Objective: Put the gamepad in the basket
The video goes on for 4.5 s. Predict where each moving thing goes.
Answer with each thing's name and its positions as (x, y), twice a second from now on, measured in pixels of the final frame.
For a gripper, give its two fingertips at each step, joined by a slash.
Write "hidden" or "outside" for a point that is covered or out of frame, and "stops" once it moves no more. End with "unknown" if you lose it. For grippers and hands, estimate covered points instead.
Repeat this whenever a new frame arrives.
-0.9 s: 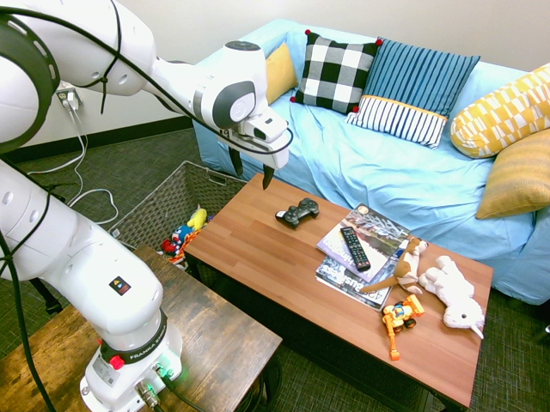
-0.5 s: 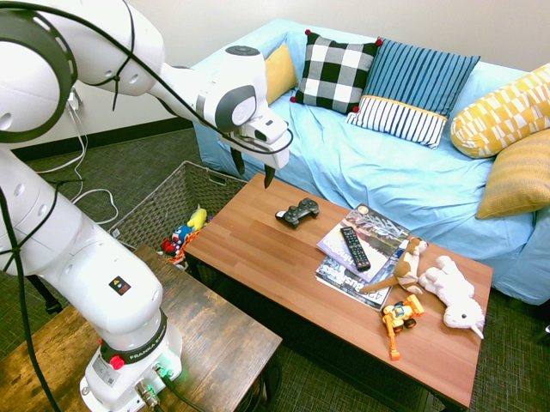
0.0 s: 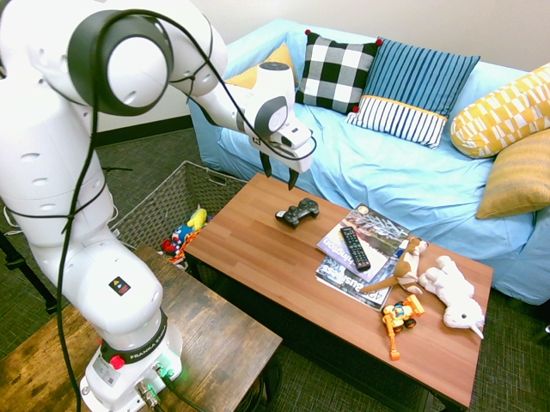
black gamepad: (297, 212) (297, 212) (297, 212) (297, 212) (296, 208) (293, 200) (290, 193) (262, 191) (224, 193) (186, 194)
gripper: (290, 186)/(271, 174) (298, 196)/(280, 185) (305, 209)/(289, 197) (309, 218)/(294, 205) (310, 220)/(296, 207) (306, 218)/(295, 207) (301, 206)/(292, 197) (262, 171)/(252, 165) (205, 171)/(195, 166) (188, 193)/(178, 188)

